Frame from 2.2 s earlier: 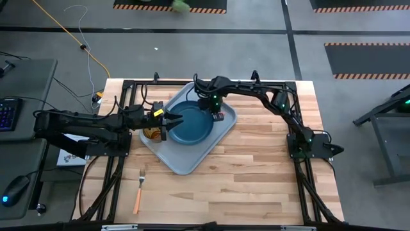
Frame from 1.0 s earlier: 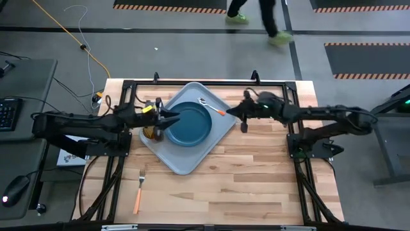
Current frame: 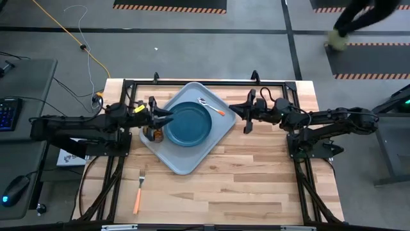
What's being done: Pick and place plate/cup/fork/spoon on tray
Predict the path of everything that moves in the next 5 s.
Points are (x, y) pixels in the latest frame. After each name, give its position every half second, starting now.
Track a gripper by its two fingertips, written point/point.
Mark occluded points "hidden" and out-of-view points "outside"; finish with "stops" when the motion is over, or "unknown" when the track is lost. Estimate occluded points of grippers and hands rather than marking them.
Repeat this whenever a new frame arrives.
fork with peach handle: (139, 191) (139, 191) (139, 191) hidden hidden hidden hidden hidden (177, 131) (189, 112) (195, 114)
robot's left gripper: (173, 113)/(174, 118) (184, 130)/(181, 141) (154, 157)/(160, 165) (131, 182)/(141, 188) (134, 190)/(144, 196) (136, 191)/(145, 197) (136, 189)/(142, 193) (145, 174)/(146, 175) (177, 123)/(178, 124) (189, 110)/(190, 111) (197, 111)/(198, 112)
robot's right gripper: (229, 106)/(229, 106) (229, 106)/(229, 106) (229, 106)/(229, 106) (229, 106)/(229, 106) (228, 106)/(228, 106) (228, 107)/(228, 107) (228, 107)/(228, 107) (228, 107)/(228, 107) (225, 115)/(225, 110) (203, 116)/(206, 106) (203, 114)/(206, 105)

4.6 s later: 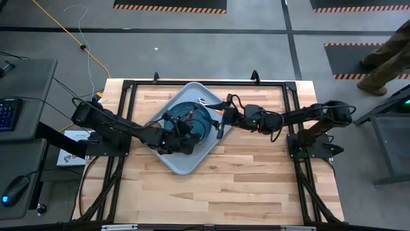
fork with peach handle: (191, 115) (197, 113) (200, 113) hidden hidden hidden (214, 101) (207, 101) (200, 95) (194, 93) (201, 95)
robot's left gripper: (190, 112)/(191, 112) (199, 111)/(200, 112) (202, 111)/(203, 112) (199, 110)/(203, 114) (187, 114)/(192, 123) (184, 116)/(185, 126) (183, 114)/(185, 124) stops
robot's right gripper: (202, 116)/(205, 107) (203, 113)/(206, 104) (203, 106)/(206, 100) (208, 100)/(208, 100) (225, 102)/(225, 102) (212, 91)/(212, 91) (203, 89)/(203, 89) (197, 88)/(197, 88) (191, 83)/(191, 83) (186, 81)/(186, 81) (192, 80)/(192, 80)

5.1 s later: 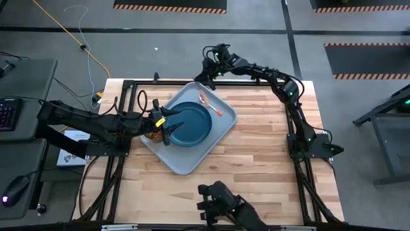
fork with peach handle: (202, 95) (206, 102) (209, 110) (209, 109) (210, 111) (212, 112) stops
robot's left gripper: (181, 112)/(184, 122) (181, 112)/(184, 122) (181, 112)/(184, 122) (181, 112)/(184, 122) (181, 112)/(184, 122) (181, 112)/(184, 122) (181, 112)/(184, 122) (181, 112)/(184, 122) (181, 113)/(184, 122) (179, 112)/(182, 121) (177, 105)/(180, 115)
robot's right gripper: (194, 81)/(194, 81) (195, 93)/(195, 93) (195, 97)/(195, 97) (196, 95)/(196, 94) (198, 98)/(197, 97) (200, 102)/(199, 99) (199, 104)/(199, 100) (198, 97)/(198, 93) (211, 104)/(210, 103) (220, 101)/(220, 101) (214, 107)/(214, 107)

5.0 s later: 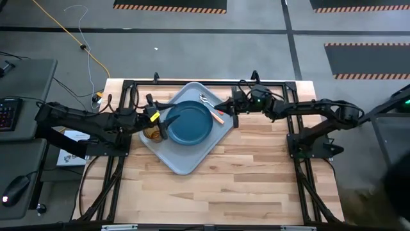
robot's left gripper: (177, 105)/(180, 115) (175, 108)/(179, 117) (173, 114)/(175, 124) (160, 101)/(163, 110) (158, 109)/(159, 115) (160, 117)/(160, 117) (161, 122)/(161, 122) (161, 124)/(161, 124) (161, 130)/(161, 130) (161, 135)/(161, 135) (161, 137)/(161, 137)

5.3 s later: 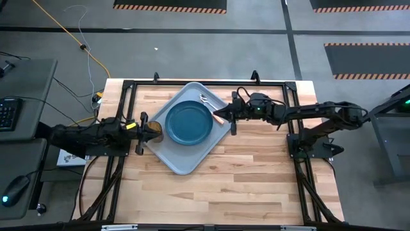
robot's right gripper: (213, 113)/(213, 113) (235, 113)/(235, 113) (254, 117)/(254, 117) (269, 122)/(269, 122) (262, 129)/(262, 129) (259, 132)/(259, 132) (256, 129)/(256, 129) (256, 134)/(256, 134) stops

